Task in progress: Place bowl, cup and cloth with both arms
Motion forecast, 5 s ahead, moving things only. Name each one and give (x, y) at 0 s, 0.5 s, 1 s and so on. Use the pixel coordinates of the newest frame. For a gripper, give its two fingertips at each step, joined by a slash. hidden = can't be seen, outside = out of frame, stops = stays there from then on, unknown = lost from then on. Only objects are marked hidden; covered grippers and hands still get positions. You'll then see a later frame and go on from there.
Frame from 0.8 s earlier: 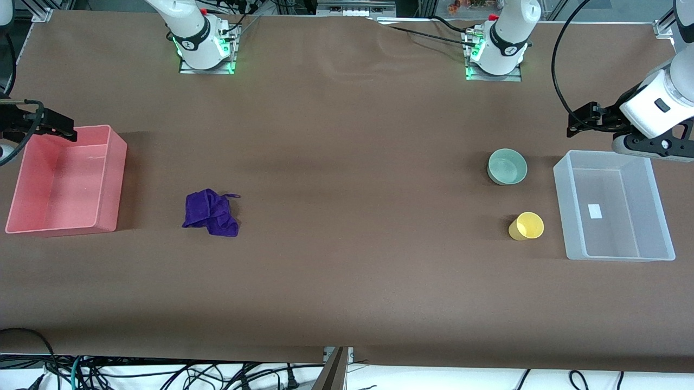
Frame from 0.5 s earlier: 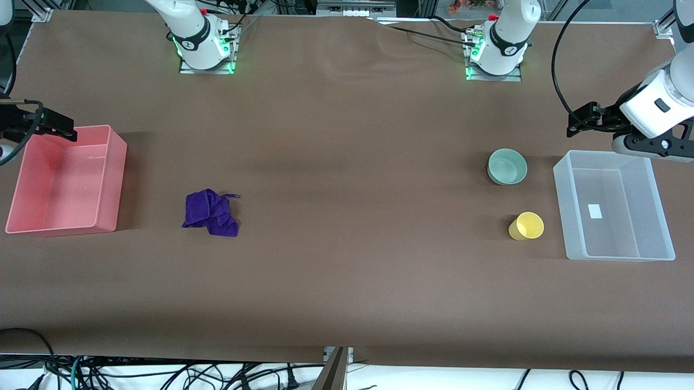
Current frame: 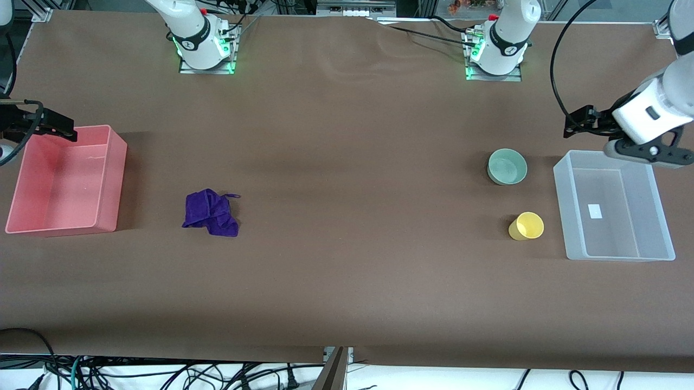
green bowl: (506, 167) (506, 167) (506, 167) (506, 167) (522, 167) (578, 171) (595, 190) (591, 200) (591, 200) hidden hidden
purple cloth: (211, 212) (211, 212) (211, 212) (211, 212) (211, 212) (213, 212) (210, 216) (141, 192) (34, 151) (56, 157) (79, 162)
robot's left gripper: (567, 134)/(607, 141) (534, 161)/(566, 169) (506, 170)/(532, 180) (513, 177)/(522, 184) (525, 180)/(526, 181) (606, 184)/(607, 185) (612, 206)/(613, 207) (612, 199)/(631, 214) (559, 187)/(588, 205) (532, 224)/(558, 238) (530, 224)/(535, 227)
robot's right gripper: (26, 139)/(74, 137) (37, 150)/(83, 147) (134, 198)/(169, 191) (171, 218)/(200, 211) (185, 221)/(213, 213) (192, 215)/(218, 208) (201, 213)/(209, 211) (127, 192)/(132, 191) (21, 149)/(25, 147) (26, 145)/(33, 142) (6, 155)/(35, 143)

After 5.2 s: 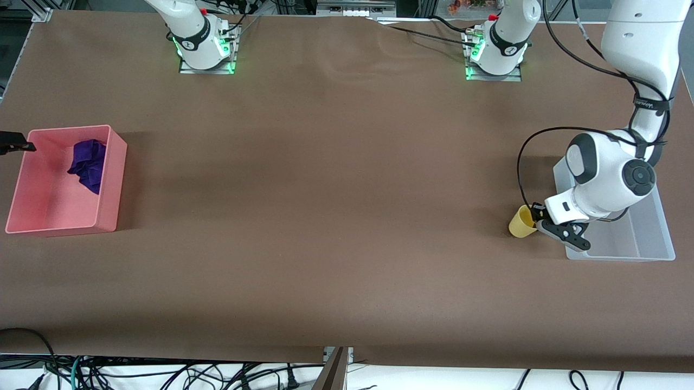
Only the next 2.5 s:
yellow cup: (524, 221) (570, 195) (608, 198) (594, 203) stops
robot's left gripper: (535, 226)/(536, 227) (602, 194)/(603, 195) (621, 205)/(622, 206) (609, 202)/(618, 210) (601, 175)/(634, 188) (567, 136)/(606, 139)
robot's right gripper: outside/(34, 148) (31, 176)/(74, 164) (3, 168)/(52, 157) (36, 147)/(82, 144) (29, 138)/(76, 136) (18, 124)/(66, 123)

